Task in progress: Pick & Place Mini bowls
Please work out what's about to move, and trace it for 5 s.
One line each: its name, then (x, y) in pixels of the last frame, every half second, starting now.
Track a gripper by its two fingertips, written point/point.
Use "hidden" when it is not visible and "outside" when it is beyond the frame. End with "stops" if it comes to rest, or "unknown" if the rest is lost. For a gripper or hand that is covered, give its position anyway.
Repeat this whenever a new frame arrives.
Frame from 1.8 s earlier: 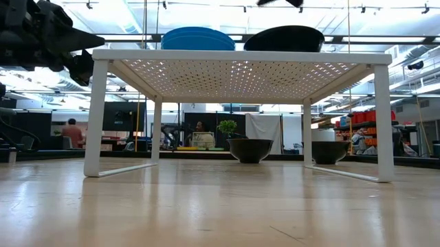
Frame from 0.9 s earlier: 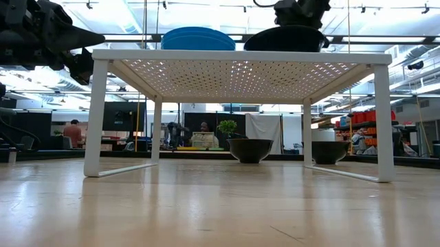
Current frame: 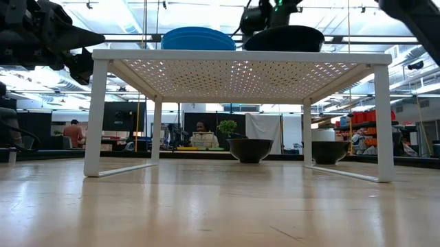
small black bowl: (250, 150) (250, 150) (250, 150) (250, 150) (249, 150) (248, 148) (253, 130) (253, 112) hidden (247, 30) (244, 5)
robot's right gripper: (264, 79)/(277, 83) (253, 103)/(265, 105) (264, 131)/(275, 131) (261, 144)/(273, 145) (262, 144)/(268, 145) (265, 140)/(266, 141) (268, 119)/(268, 119) (268, 92)/(268, 92) (261, 64)/(261, 65) (264, 35)/(265, 36) (256, 11)/(257, 12)

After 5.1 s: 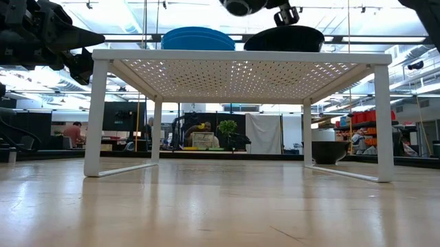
small black bowl: (243, 0) (302, 3) (295, 9) (284, 18) (274, 31) (277, 38) (278, 39) (278, 40) (277, 40) stops
small black bowl: (284, 41) (284, 41) (284, 41) (284, 41) (281, 41) (277, 41) stops
robot's right gripper: (256, 3)/(256, 4) (309, 1)/(310, 2) (318, 3)/(318, 4) (294, 22)/(295, 22) (295, 45)/(295, 46) (289, 42)/(293, 47) (289, 26)/(300, 39) (283, 12)/(293, 26) (297, 30)/(307, 44) (259, 0)/(266, 18) (228, 16)/(235, 33)

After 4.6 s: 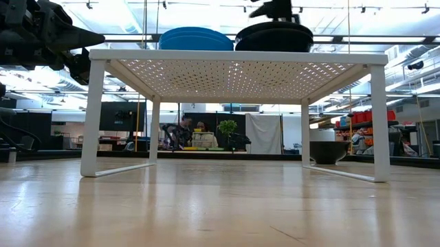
robot's right gripper: outside/(251, 11) (227, 20)/(233, 37) (229, 17)/(235, 34) (251, 21)/(256, 35) (299, 37)/(306, 47) (336, 58)/(345, 61) (333, 67)/(343, 68) (333, 84)/(343, 84) (338, 112)/(350, 111) (344, 136)/(356, 135) (344, 146)/(357, 146)

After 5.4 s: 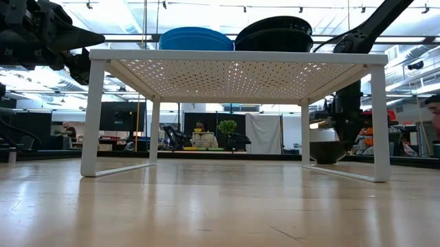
small black bowl: (327, 152) (323, 138) (325, 111) hidden hidden hidden (283, 32) (274, 11) (271, 12) (270, 24) (270, 31)
robot's right gripper: (350, 147)/(353, 147) (347, 133)/(348, 133) (344, 102)/(345, 102) (337, 73)/(337, 73) (320, 54)/(320, 54) (309, 46)/(310, 47) (299, 39)/(299, 40) (280, 19)/(280, 20) (283, 16)/(284, 17) (281, 34)/(281, 35) (279, 42)/(279, 43)

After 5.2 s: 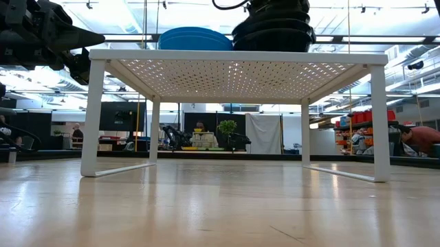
robot's right gripper: (280, 40)/(281, 43) (277, 31)/(283, 42) (275, 14)/(280, 26) (273, 16)/(277, 28) (277, 31)/(282, 42) outside/(243, 4) outside/(225, 13) (225, 7)/(221, 20) outside/(228, 9) (238, 4)/(239, 10) (291, 33)/(295, 34)

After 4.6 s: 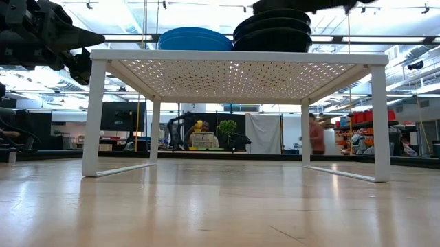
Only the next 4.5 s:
robot's right gripper: (247, 4)/(248, 9) (301, 40)/(306, 41) (329, 65)/(335, 66) (338, 93)/(343, 95) (338, 79)/(342, 82) stops

